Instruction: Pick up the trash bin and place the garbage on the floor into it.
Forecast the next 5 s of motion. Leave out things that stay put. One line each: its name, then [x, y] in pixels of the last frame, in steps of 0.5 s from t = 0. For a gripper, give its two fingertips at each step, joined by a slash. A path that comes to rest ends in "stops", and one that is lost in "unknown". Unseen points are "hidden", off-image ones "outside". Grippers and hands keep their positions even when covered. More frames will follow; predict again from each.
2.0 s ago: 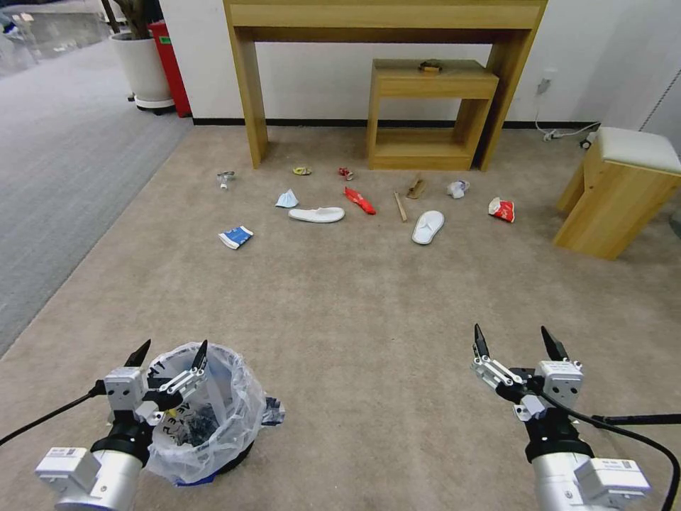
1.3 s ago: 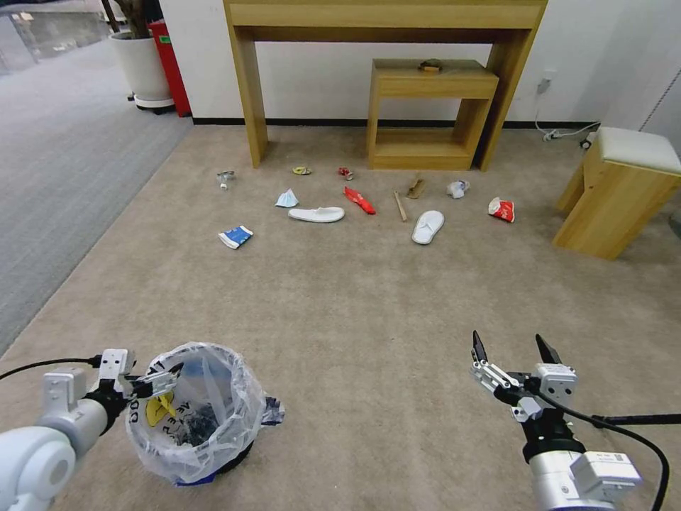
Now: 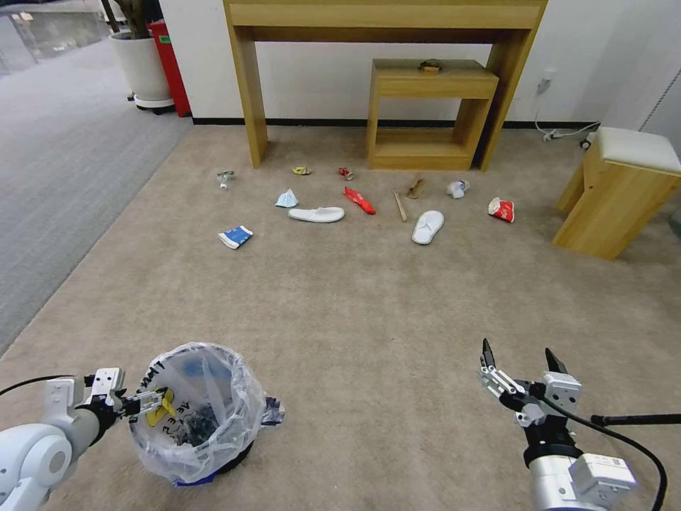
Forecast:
trash bin with plastic liner: [198, 415] [198, 415] [203, 407] [231, 391] [200, 393] [163, 384] [154, 385] [155, 386] [166, 379] [182, 372] [190, 371]
flattened blue paper cup: [236, 237] [236, 237] [236, 237] [236, 237] [236, 237] [236, 237] [237, 238] [249, 255] [281, 285] [311, 320] [327, 345]
white slipper: [317, 215] [317, 215] [317, 215] [317, 215] [317, 215] [317, 215] [318, 216] [333, 230] [370, 255] [405, 283] [426, 303]
light blue face mask: [287, 199] [287, 199] [287, 199] [287, 199] [287, 199] [287, 199] [288, 200] [301, 212] [333, 235] [363, 260] [380, 277]
robot's left gripper: [126, 395]/[164, 393] [141, 400]/[154, 399] [155, 392]/[156, 392] [176, 380]/[176, 379] [148, 394]/[149, 394] [94, 379]/[94, 379] [90, 387]/[90, 387] [92, 390]/[92, 390] [110, 379]/[110, 379] [125, 371]/[126, 371] [132, 371]/[133, 371]
robot's right gripper: [548, 352]/[486, 342] [548, 351]/[486, 341] [553, 351]/[491, 339] [563, 338]/[500, 326] [563, 336]/[499, 325] [559, 336]/[496, 326] [561, 330]/[497, 320] [560, 330]/[497, 320] [558, 331]/[495, 321] [556, 332]/[494, 322] [537, 333]/[482, 323]

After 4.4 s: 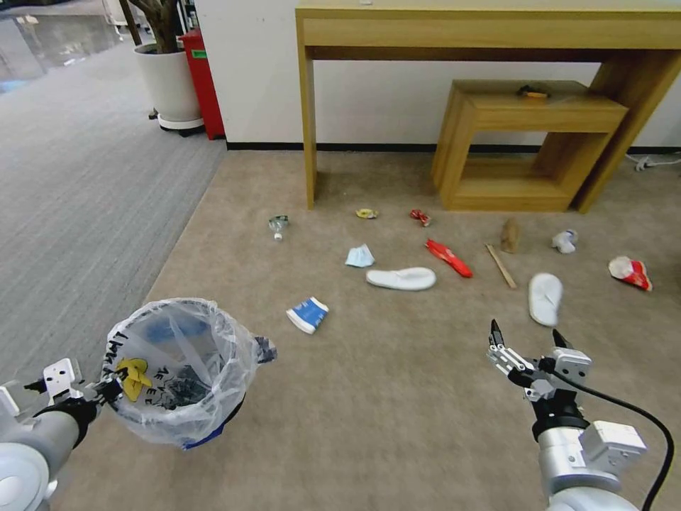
trash bin with plastic liner: [181, 373] [188, 371] [191, 371] [190, 373] [190, 377] [192, 379] [193, 379] [195, 379] [195, 378] [199, 381] [199, 382]
flattened blue paper cup: [308, 315] [324, 340] [333, 354] stops
white slipper: [401, 279] [422, 299] [434, 311] stops
light blue face mask: [360, 257] [377, 274] [387, 284] stops
robot's left gripper: [125, 372]/[125, 372] [132, 372]/[132, 372] [138, 369]/[138, 369] [133, 373]/[133, 373] [134, 376]/[135, 376] [136, 379]/[136, 379] [137, 379]/[137, 379] [139, 378]/[139, 378] stops
robot's right gripper: [556, 332]/[495, 322] [544, 335]/[487, 326] [488, 327]/[447, 317] [401, 332]/[370, 325] [371, 358]/[343, 345] [364, 358]/[338, 344] [363, 354]/[338, 340] [358, 355]/[333, 342] [355, 353]/[333, 343] [348, 351]/[339, 347] [361, 370]/[352, 366]

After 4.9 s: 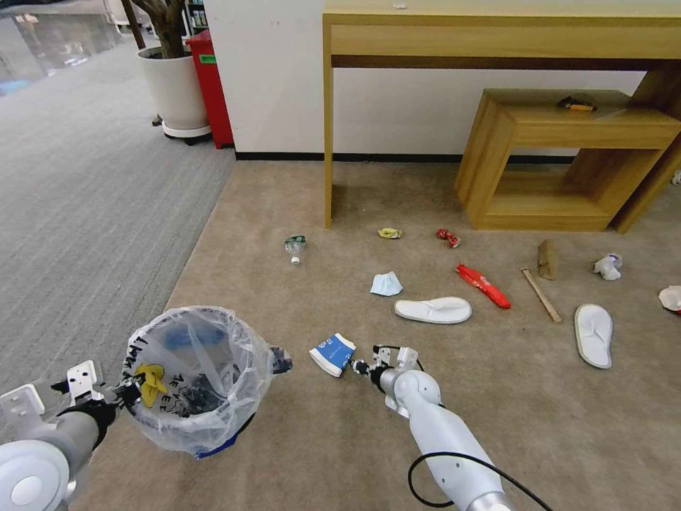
trash bin with plastic liner: [199, 381] [201, 383] [203, 386] [204, 387] [205, 389] [207, 390] [208, 390] [211, 388] [215, 386] [224, 373] [229, 368]
flattened blue paper cup: [333, 354] [333, 354] [333, 354] [333, 354] [333, 354] [332, 354] [330, 352] [330, 352] [333, 344] [337, 298] [280, 263]
robot's left gripper: [143, 377]/[143, 377] [145, 378]/[145, 378] [147, 381]/[147, 381] [150, 379]/[150, 379] [149, 382]/[150, 381] [151, 383]/[152, 383] [152, 383]/[152, 382] [154, 381]/[155, 381] [158, 376]/[159, 376] [166, 362]/[166, 362] [181, 354]/[182, 354]
robot's right gripper: [358, 367]/[352, 364] [363, 365]/[344, 355] [358, 361]/[333, 349] [354, 357]/[330, 346] [353, 358]/[329, 348] [353, 355]/[329, 345] [348, 351]/[336, 346] [345, 352]/[343, 351] [343, 345]/[343, 345] [358, 301]/[358, 301] [298, 235]/[298, 236]

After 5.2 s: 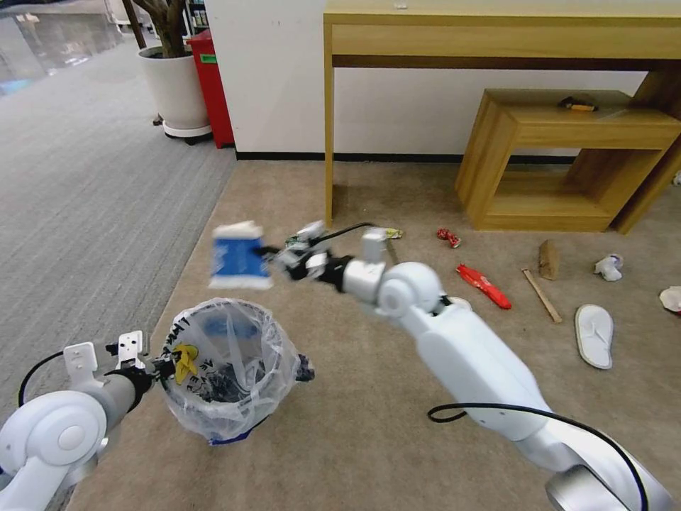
trash bin with plastic liner: [229, 370] [219, 369] [212, 370] [180, 378] [149, 387] [151, 390] [162, 391] [173, 393] [181, 392] [186, 393] [190, 393]
flattened blue paper cup: [240, 257] [200, 325] [224, 384] [196, 391] [167, 399] [170, 401] [180, 403] [191, 404] [198, 403] [201, 403] [205, 403]
white slipper: [434, 311] [434, 311] [434, 311] [434, 311] [434, 311] [436, 318] [438, 326] [440, 335] [445, 356] [453, 383] [459, 401]
light blue face mask: hidden [387, 284] [387, 284] [387, 284] [387, 284] [388, 291] [389, 298] [389, 306] [391, 323] [395, 348] [398, 364]
robot's left gripper: [178, 355]/[179, 355] [168, 357]/[168, 357] [161, 359]/[162, 359] [140, 373]/[140, 373] [87, 384]/[87, 384] [97, 394]/[98, 394] [109, 391]/[110, 391] [117, 389]/[118, 389] [124, 387]/[124, 387] [130, 387]/[131, 387] [133, 388]/[134, 388]
robot's right gripper: [248, 255]/[248, 255] [204, 303]/[202, 306] [220, 278]/[199, 299] [340, 251]/[306, 270] [435, 295]/[396, 309] [493, 315]/[448, 317] [516, 324]/[468, 323] [511, 327]/[464, 327] [503, 329]/[457, 328] [501, 334]/[456, 334] [513, 370]/[471, 363]

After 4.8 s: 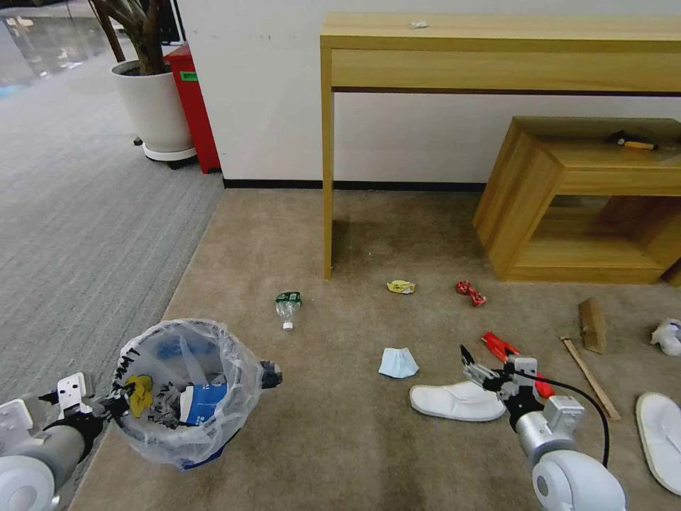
trash bin with plastic liner: [188, 393] [193, 392] [198, 392] [199, 392] [199, 393] [200, 393] [203, 392] [205, 391] [212, 386] [219, 385] [223, 384]
flattened blue paper cup: [203, 403] [207, 403] [211, 403] [212, 404] [213, 405] [215, 405] [217, 402] [219, 400] [225, 397] [231, 396] [235, 394]
white slipper: [459, 401] [459, 401] [459, 401] [459, 401] [459, 401] [461, 390] [467, 361] [472, 332] [405, 254] [255, 260] [180, 294]
robot's left gripper: [133, 388]/[133, 388] [138, 386]/[138, 386] [144, 385]/[144, 385] [144, 385]/[144, 385] [145, 386]/[145, 386] [145, 385]/[146, 385] [148, 383]/[148, 383] [153, 381]/[153, 381] [159, 378]/[159, 378] [163, 376]/[163, 376] [170, 374]/[171, 374]
robot's right gripper: [507, 351]/[463, 348] [514, 402]/[479, 379] [502, 417]/[473, 385] [479, 416]/[456, 381] [476, 411]/[464, 393] [474, 408]/[468, 399] [487, 396]/[487, 396] [479, 322]/[479, 322] [397, 242]/[397, 242] [229, 235]/[229, 235] [181, 292]/[181, 292]

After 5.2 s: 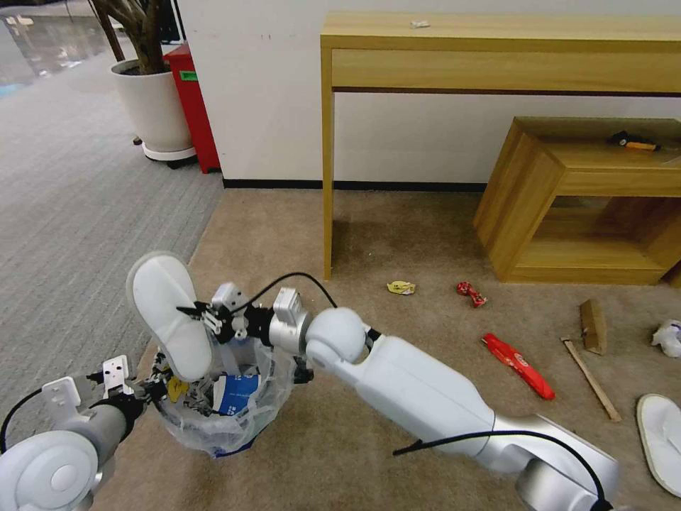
white slipper: [170, 315] [216, 380] [209, 377] [208, 379] [209, 379] [209, 379] [210, 379] [212, 378] [214, 378] stops
light blue face mask: hidden hidden [398, 364] [398, 364] [398, 364] [398, 365] [390, 342] [368, 286] [303, 289] [208, 331] [223, 364]
robot's right gripper: [181, 309]/[181, 310] [198, 308]/[179, 332] [322, 266]/[289, 284] [410, 344]/[379, 346] [413, 353]/[388, 353] [405, 354]/[396, 353] [403, 345]/[403, 345] [385, 273]/[385, 273] [267, 254]/[267, 254] [200, 317]/[199, 317] [207, 345]/[205, 348]

